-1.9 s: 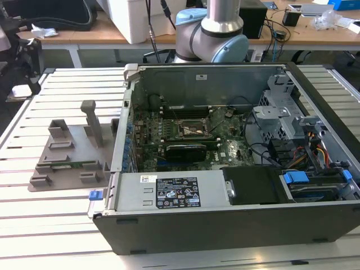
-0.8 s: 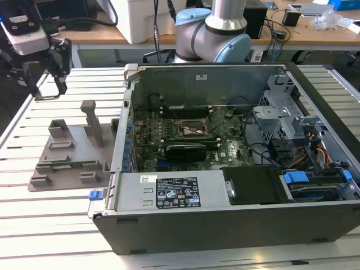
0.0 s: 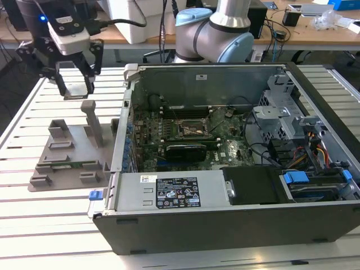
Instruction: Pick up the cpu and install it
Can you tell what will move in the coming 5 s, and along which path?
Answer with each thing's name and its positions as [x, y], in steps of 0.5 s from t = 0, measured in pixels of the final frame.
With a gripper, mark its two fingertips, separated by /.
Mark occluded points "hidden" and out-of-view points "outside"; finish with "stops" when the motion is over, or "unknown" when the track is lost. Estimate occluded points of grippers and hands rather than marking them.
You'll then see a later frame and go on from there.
silver square CPU chip: [76, 91] [88, 91] [106, 90] [127, 90] [140, 90] [154, 90] [168, 90] [175, 92] [182, 96] [191, 99] [197, 101]
gripper: [91, 92]/[68, 93] [104, 92]/[81, 93] [121, 92]/[99, 92] [140, 91]/[118, 92] [154, 91]/[132, 92] [167, 91]/[146, 91] [179, 91]/[158, 91] [186, 93]/[165, 94] [190, 98]/[170, 98] [200, 99]/[181, 100] [206, 103]/[187, 103]

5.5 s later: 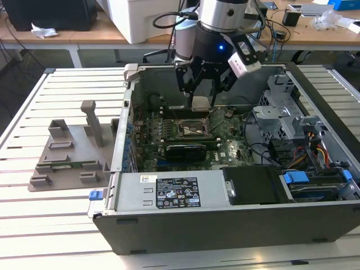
silver square CPU chip: [201, 103] [199, 107] [198, 111] [202, 111] [203, 111] [202, 111] stops
gripper: [208, 105]/[190, 105] [207, 108]/[189, 108] [206, 112]/[188, 112] [207, 113]/[189, 112] [211, 112]/[194, 113] [210, 113]/[192, 114] stops

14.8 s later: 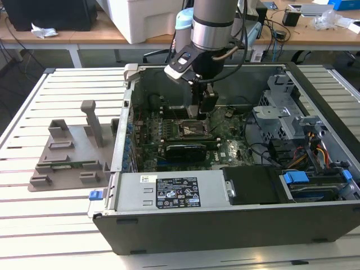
silver square CPU chip: [197, 111] [197, 111] [197, 111] [197, 111] [197, 111] [196, 112] [196, 113] [195, 115] [194, 117] [193, 120] [192, 123]
gripper: [200, 118]/[195, 107] [199, 118]/[196, 106] [198, 118]/[197, 106] [199, 118]/[196, 106] [199, 118]/[196, 106] [198, 119]/[196, 107] [198, 120]/[196, 108] [197, 121]/[194, 110] [196, 124]/[194, 113] [195, 127]/[193, 116] [194, 130]/[192, 119]

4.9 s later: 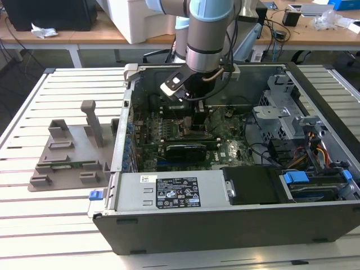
gripper: [194, 129]/[192, 118] [194, 133]/[192, 122] [193, 134]/[192, 122] [193, 134]/[192, 123] [194, 130]/[192, 118] [191, 126]/[191, 124] [191, 127]/[191, 127] [198, 124]/[198, 124] [199, 117]/[199, 117] [200, 104]/[200, 104] [201, 102]/[200, 102]

